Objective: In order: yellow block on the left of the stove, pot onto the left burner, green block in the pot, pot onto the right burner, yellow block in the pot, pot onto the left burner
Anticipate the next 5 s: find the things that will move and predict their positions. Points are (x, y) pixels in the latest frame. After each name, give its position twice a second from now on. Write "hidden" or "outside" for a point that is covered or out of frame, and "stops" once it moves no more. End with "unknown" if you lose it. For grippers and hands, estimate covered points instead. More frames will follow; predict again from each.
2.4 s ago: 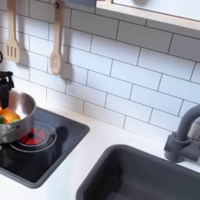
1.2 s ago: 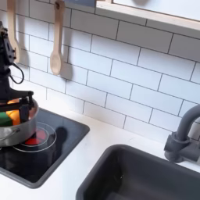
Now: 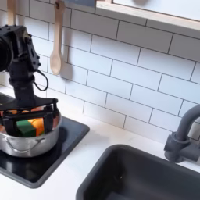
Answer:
steel pot: (28, 128) (35, 133) stops
green block: (26, 130) (34, 135) stops
orange toy carrot: (37, 125) (46, 130) stops
gripper: (30, 130) (40, 133) (39, 133) (40, 121) (27, 115) (5, 111) outside outside outside outside outside

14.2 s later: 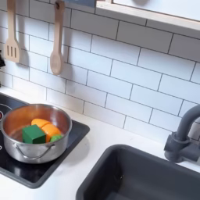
yellow block: hidden hidden (13, 106) (15, 109) (18, 115) (21, 120) (23, 123) (22, 124) (22, 124) (24, 124) (25, 124)
gripper: outside outside (4, 98) (13, 104) (21, 114) (24, 119) (21, 119) (21, 122) (22, 124) (23, 127) (24, 119)

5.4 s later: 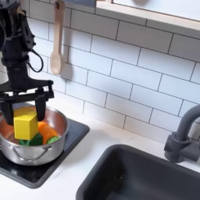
steel pot: (33, 135) (33, 135) (33, 135) (33, 135) (32, 135) (32, 135) (32, 135) (32, 135) (32, 135) (31, 135) (26, 135)
green block: (31, 137) (31, 137) (31, 137) (31, 138) (32, 139) (32, 140) (32, 140) (32, 140) (32, 140) (31, 140) (24, 140)
orange toy carrot: (45, 132) (45, 132) (45, 132) (45, 132) (45, 132) (45, 132) (45, 132) (45, 132) (45, 132) (44, 132) (38, 132)
yellow block: (26, 123) (26, 120) (23, 117) (16, 118) (20, 129) (19, 132) (19, 132) (19, 132) (19, 132) (18, 132) (14, 132)
gripper: (25, 113) (25, 109) (22, 108) (14, 105) (15, 105) (16, 106) (20, 107) (26, 117) (25, 120) (23, 120) (14, 116)

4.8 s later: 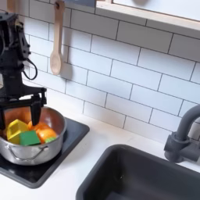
steel pot: (30, 135) (21, 134) (18, 129) (14, 124) (6, 120) (2, 119) (1, 119) stops
green block: (30, 140) (18, 139) (17, 134) (15, 129) (9, 125) (6, 124) (2, 123) (0, 122) stops
orange toy carrot: (42, 132) (33, 131) (28, 125) (22, 119) (13, 116) (9, 114) (4, 114) (2, 114) stops
yellow block: (17, 132) (9, 130) (4, 126) (0, 123) hidden hidden hidden hidden hidden hidden hidden
gripper: (17, 118) (9, 114) (5, 113) outside outside outside outside outside outside outside outside

